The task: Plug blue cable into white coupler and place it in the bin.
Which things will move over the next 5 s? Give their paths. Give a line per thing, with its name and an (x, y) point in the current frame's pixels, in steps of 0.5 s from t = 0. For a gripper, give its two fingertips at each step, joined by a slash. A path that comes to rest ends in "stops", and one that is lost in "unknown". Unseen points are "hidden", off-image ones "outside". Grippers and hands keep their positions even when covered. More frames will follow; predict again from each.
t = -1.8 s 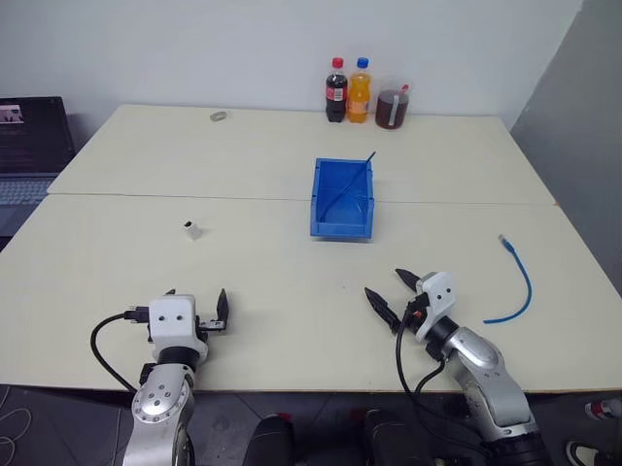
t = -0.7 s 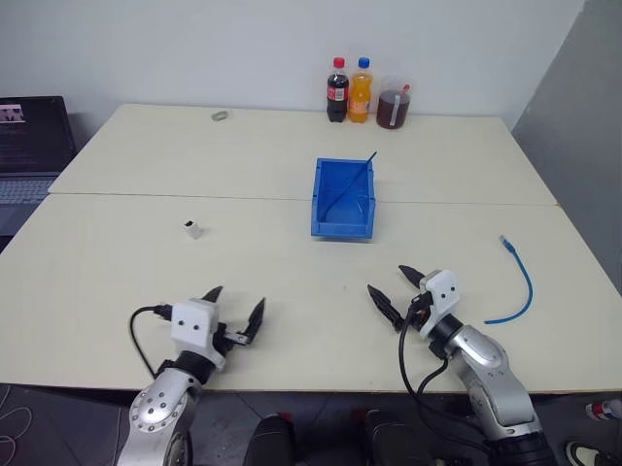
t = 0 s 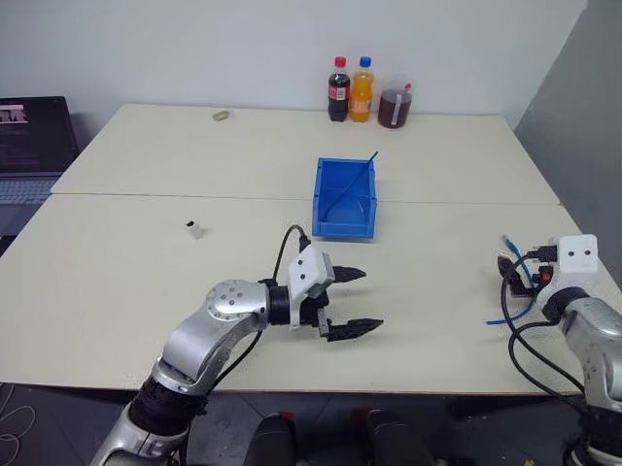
blue network cable: (523, 282) (528, 284) (518, 287) (430, 295) (360, 300) (354, 301) (354, 301) (354, 299) (361, 284) (381, 259) (401, 234)
left gripper: (367, 274)/(384, 321) (374, 277)/(389, 326) (361, 291)/(374, 338) (289, 303)/(307, 341) (244, 293)/(265, 323) (267, 281)/(285, 312) (286, 283)/(297, 308) (294, 293)/(298, 305) (301, 286)/(303, 293) (311, 267)/(313, 275) (322, 247)/(323, 257)
right gripper: (499, 255)/(552, 247) (515, 266)/(545, 261) (503, 265)/(512, 261) (402, 277)/(403, 272) (326, 292)/(324, 283) (329, 316)/(329, 289) (334, 320)/(338, 285) (337, 310)/(346, 276) (338, 304)/(347, 275) (327, 281)/(335, 261) (317, 258)/(323, 247)

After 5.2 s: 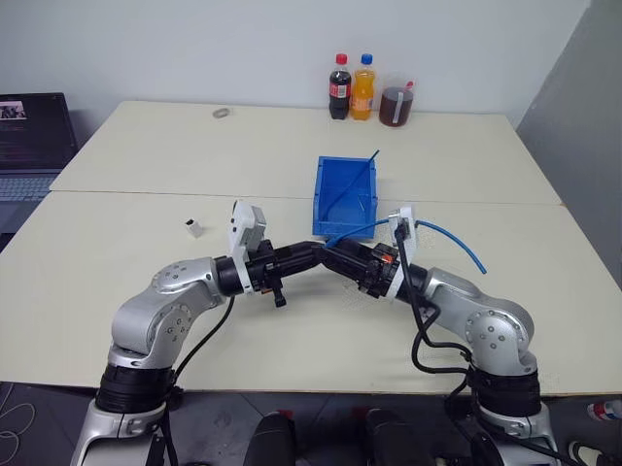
blue network cable: (405, 230) (410, 228) (398, 233) (398, 231) (401, 228) (403, 226) (405, 226) (407, 225) (428, 228) (465, 250) (431, 253)
white coupler: (193, 229) (193, 229) (193, 229) hidden hidden hidden hidden hidden hidden (326, 299) (332, 305)
left gripper: (324, 244)/(326, 253) (328, 249)/(330, 257) (313, 256)/(327, 276) (265, 255)/(288, 268) (216, 245)/(249, 245) (180, 233)/(222, 222) (187, 233)/(216, 224) (192, 233)/(210, 226) (242, 231)/(256, 234) (329, 296)/(335, 312) (335, 302)/(341, 319)
right gripper: (316, 253)/(322, 244) (322, 251)/(322, 244) (310, 258)/(311, 251) (313, 256)/(313, 250) (318, 253)/(319, 247) (323, 250)/(323, 245) (325, 250)/(325, 244) (327, 249)/(328, 243) (342, 255)/(344, 249) (368, 278)/(372, 270) (342, 285)/(346, 276)

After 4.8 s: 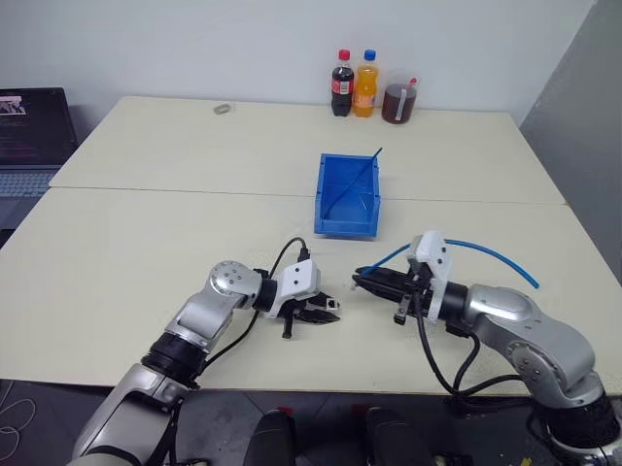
blue network cable: (446, 249) (409, 259) (406, 263) (403, 266) (397, 266) (386, 262) (387, 259) (383, 257) (380, 260) (379, 263) (377, 265)
white coupler: (331, 305) (332, 306) (332, 307) (331, 308) (330, 309) (328, 309) (328, 310) (327, 311) (326, 315) (325, 318) (325, 320)
left gripper: (335, 302)/(340, 318) (335, 303)/(342, 319) (335, 304)/(341, 321) (335, 305)/(341, 321) (334, 305)/(340, 321) (331, 305)/(338, 320) (331, 306)/(338, 321) (330, 307)/(337, 322) (330, 310)/(337, 326) stops
right gripper: (352, 278)/(356, 269) (328, 296)/(331, 286) (327, 299)/(331, 289) (326, 300)/(330, 291) (323, 301)/(326, 291) (316, 302)/(319, 292) (321, 307)/(324, 296) (319, 307)/(322, 296) (319, 310)/(322, 300) (319, 313)/(322, 302) (319, 316)/(322, 305)

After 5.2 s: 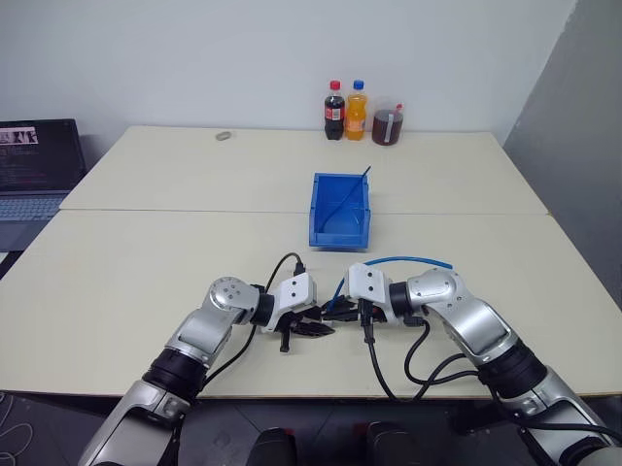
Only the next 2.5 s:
blue network cable: (377, 266) (377, 270) (397, 259) (422, 213) (418, 135) (406, 150)
white coupler: (325, 321) (323, 325) (329, 316) (341, 269) (336, 193) (349, 210)
left gripper: (328, 316)/(335, 331) (327, 307)/(329, 337) (311, 290)/(316, 328) (300, 268)/(313, 305) (291, 238)/(311, 271) (289, 216)/(312, 245)
right gripper: (319, 317)/(322, 306) (316, 317)/(319, 307) (327, 306)/(330, 297) (340, 255)/(343, 246) (339, 175)/(344, 165) (353, 178)/(364, 162)

